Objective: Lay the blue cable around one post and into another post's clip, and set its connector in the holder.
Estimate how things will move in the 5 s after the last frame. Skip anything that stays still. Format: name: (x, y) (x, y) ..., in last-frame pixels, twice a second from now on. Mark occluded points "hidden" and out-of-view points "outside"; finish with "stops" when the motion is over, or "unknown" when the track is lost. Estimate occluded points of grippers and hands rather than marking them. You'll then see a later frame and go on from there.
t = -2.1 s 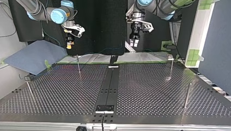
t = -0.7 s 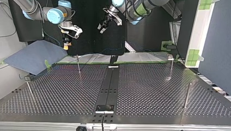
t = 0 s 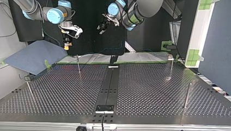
robot's left gripper: (100, 31) (101, 31) (99, 30) (98, 32) (100, 33) (101, 33) (98, 39) (92, 45) (87, 52) (84, 58) (90, 57)

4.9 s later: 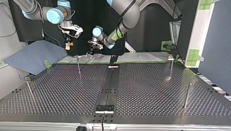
robot's left gripper: (89, 58) (93, 58) (100, 60) (103, 65) (104, 67) (108, 69) (111, 68) (117, 61) (120, 55) (120, 59) (125, 62)

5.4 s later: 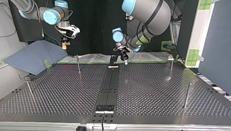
thin blue cable: (104, 55) (105, 57) (106, 58) (107, 59) (109, 61) (111, 64) (113, 67) (115, 69) (118, 71) (119, 69) (120, 68)
robot's left gripper: (126, 64) (129, 65) (133, 66) (139, 65) (143, 65) (141, 74) (150, 79) (157, 82) (165, 88) (160, 82) (168, 85)

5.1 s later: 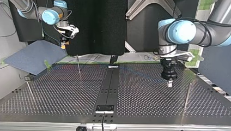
thin blue cable: (120, 68) (122, 71) (125, 68) (126, 69) (127, 70) (129, 72) (128, 70) (128, 70) (127, 71) (126, 70) (126, 69)
robot's left gripper: (170, 86) (180, 93) (190, 91) (200, 96) (207, 99) (210, 100) (216, 99) (209, 97) (197, 93) (189, 91) (185, 87)

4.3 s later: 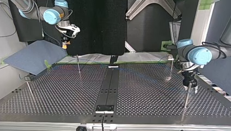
robot's left gripper: (191, 91) (186, 90) (185, 85) (184, 78) (181, 77) (184, 75) (181, 72) (177, 65) (167, 63) (157, 55) (151, 46)
robot's right gripper: (66, 45) (66, 45) (68, 45) (72, 45) (73, 45) (73, 45) (74, 45) (77, 47) (85, 47) (94, 42) (102, 36)

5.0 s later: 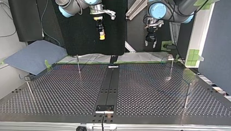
robot's left gripper: (151, 46) (147, 43) (140, 42) (133, 37) (137, 36) (143, 37) stops
robot's right gripper: (102, 36) (96, 35) (93, 38) (97, 38) (101, 37) stops

